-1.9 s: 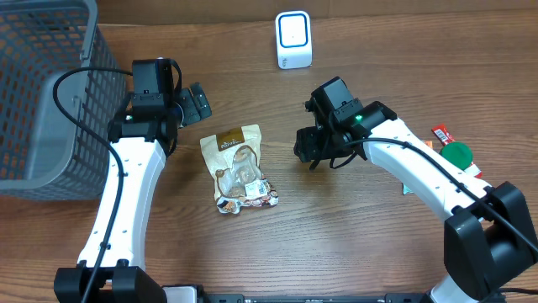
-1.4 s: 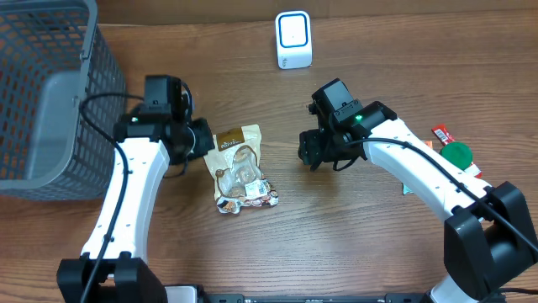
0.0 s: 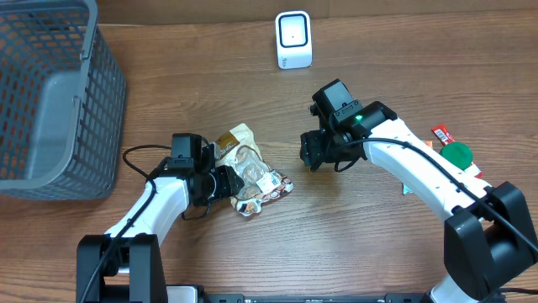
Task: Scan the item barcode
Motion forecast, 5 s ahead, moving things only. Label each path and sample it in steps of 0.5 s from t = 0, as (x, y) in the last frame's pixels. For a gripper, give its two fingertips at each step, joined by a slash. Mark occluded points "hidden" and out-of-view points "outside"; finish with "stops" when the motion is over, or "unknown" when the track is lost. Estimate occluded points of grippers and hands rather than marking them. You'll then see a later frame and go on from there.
cream and brown snack pouch: (250, 170) (263, 166) (276, 162) (293, 151) (294, 151) (295, 149) (285, 157) (280, 160) stops
robot's left gripper: (224, 190)/(240, 184) (243, 180)/(260, 178) (254, 177)/(279, 177) (272, 159)/(274, 159) (291, 171)/(292, 171) (293, 173)/(294, 173) (279, 177)/(279, 177) (251, 163)/(262, 165) (236, 176)/(274, 172) (239, 187)/(271, 180) (243, 181)/(274, 168)
robot's right gripper: (303, 156)/(328, 153) (304, 159)/(329, 156) (300, 147)/(325, 144) (306, 146)/(332, 143) (326, 137)/(349, 137) (333, 138)/(356, 139) (333, 139)/(356, 140) (324, 136)/(350, 138) (309, 135)/(335, 135) stops

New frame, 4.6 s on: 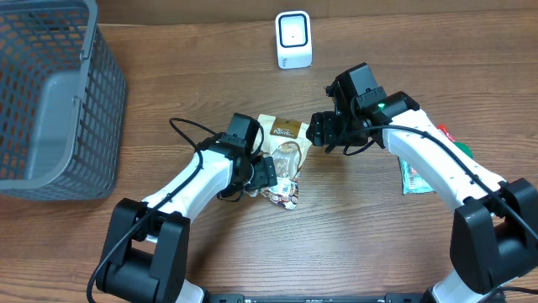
cream and brown snack pouch: (279, 161) (279, 161) (279, 161) (280, 161) (282, 161) (301, 155) (320, 166) (320, 166) (317, 165) (312, 165) (309, 165)
robot's left gripper: (239, 187)/(270, 179) (245, 182)/(274, 170) (250, 186)/(269, 176) (254, 185)/(266, 178) (257, 179)/(262, 177) (270, 169)/(273, 168) (260, 177)/(282, 171) (278, 184)/(304, 179) (287, 183)/(309, 177) (291, 185)/(299, 182) (285, 175)/(287, 175)
robot's right gripper: (308, 136)/(334, 135) (309, 137)/(335, 136) (309, 137)/(335, 136) (309, 139)/(337, 139) (316, 136)/(345, 136) (330, 128)/(357, 131) (331, 138)/(359, 139) (333, 158)/(356, 161) (322, 171)/(341, 175) (306, 178)/(326, 182) (318, 165)/(342, 171)

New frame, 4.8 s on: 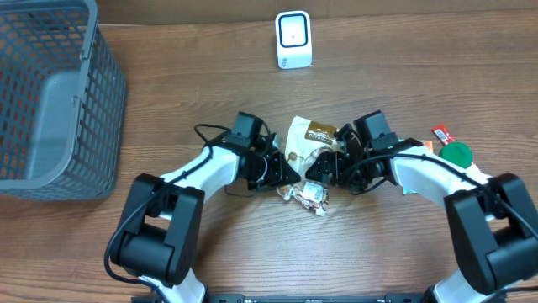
cream and brown snack pouch: (310, 164) (308, 166) (307, 171) (305, 174) (303, 174) (300, 170) stops
robot's left gripper: (289, 182)/(294, 180) (285, 175)/(286, 175) (282, 185)/(285, 184) (270, 192)/(290, 185) (276, 193)/(299, 185) (279, 190)/(297, 184) (280, 188)/(293, 183) (282, 183)/(286, 182) (279, 185)/(282, 183) (277, 188)/(287, 185) (281, 180)/(297, 177)
robot's right gripper: (309, 177)/(332, 182) (331, 158)/(356, 163) (331, 161)/(357, 160) (328, 164)/(355, 161) (315, 170)/(340, 167) (303, 178)/(325, 176) (303, 177)/(326, 181) (301, 180)/(325, 184) (322, 163)/(343, 171) (319, 166)/(339, 173) (300, 182)/(318, 185)

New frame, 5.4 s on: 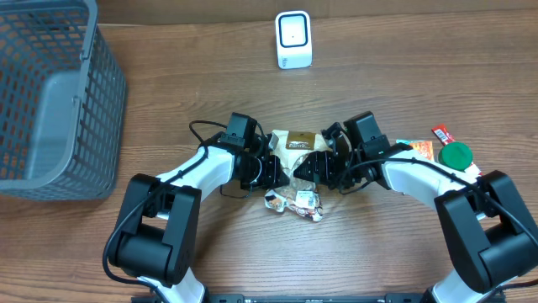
cream and brown snack pouch: (297, 174) (297, 178) (297, 176) (296, 178) (287, 186) (280, 187) (278, 186) (275, 184) (276, 175) (285, 161) (283, 164)
robot's left gripper: (284, 183)/(285, 183) (283, 184)/(283, 184) (284, 181)/(284, 180) (285, 182)/(285, 182) (283, 178)/(283, 178) (280, 174)/(280, 174) (282, 173)/(282, 173) (271, 166)/(287, 161) (241, 163)/(254, 149) (249, 163)/(260, 152) (267, 163)/(273, 160)
robot's right gripper: (296, 176)/(315, 179) (320, 160)/(341, 165) (327, 158)/(350, 162) (308, 159)/(332, 154) (307, 178)/(321, 173) (301, 183)/(312, 179) (296, 191)/(302, 186) (299, 193)/(301, 191) (302, 174)/(304, 173) (308, 165)/(311, 165) (304, 168)/(307, 169)

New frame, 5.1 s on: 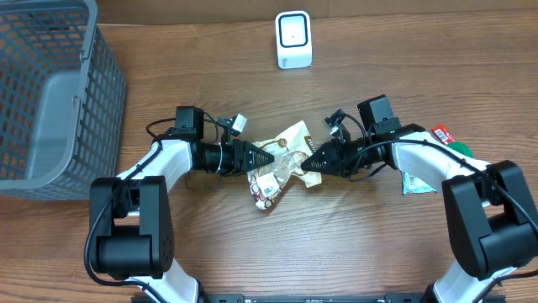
cream and brown snack pouch: (283, 164) (287, 163) (291, 160) (294, 159) (298, 151) (303, 141) (311, 128) (328, 89) (323, 44) (286, 10) hidden
robot's left gripper: (268, 163)/(272, 160) (269, 159)/(270, 157) (272, 155)/(272, 154) (277, 158)/(277, 156) (274, 153)/(275, 151) (249, 138)/(260, 127) (171, 133)/(206, 117) (142, 138)/(179, 119) stops
robot's right gripper: (304, 168)/(307, 169) (303, 161)/(318, 164) (313, 150)/(324, 153) (300, 164)/(304, 165) (301, 162)/(305, 162) (303, 161)/(307, 160) (325, 139)/(331, 134) (342, 108)/(350, 103) (344, 41)/(353, 34) (294, 23)/(301, 13) (293, 13)/(299, 5)

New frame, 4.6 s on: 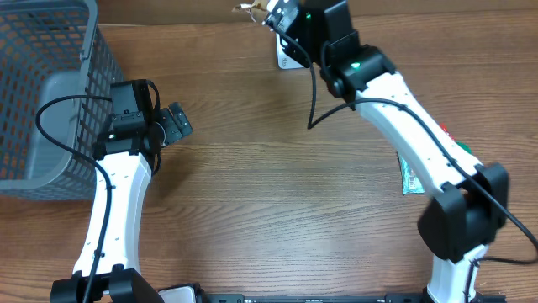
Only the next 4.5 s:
cream and brown snack pouch: (273, 3) hidden (290, 2) (284, 4) (280, 8) (276, 20) (272, 31) (271, 35) (271, 29) (275, 13)
robot's right gripper: (290, 23)/(296, 13) (294, 6)/outside (298, 7)/(305, 0) (291, 12)/(297, 5) (291, 19)/(297, 12) (292, 32)/(297, 25) (279, 48)/(283, 40) (280, 49)/(284, 42) (283, 37)/(288, 30) (287, 24)/(294, 17)

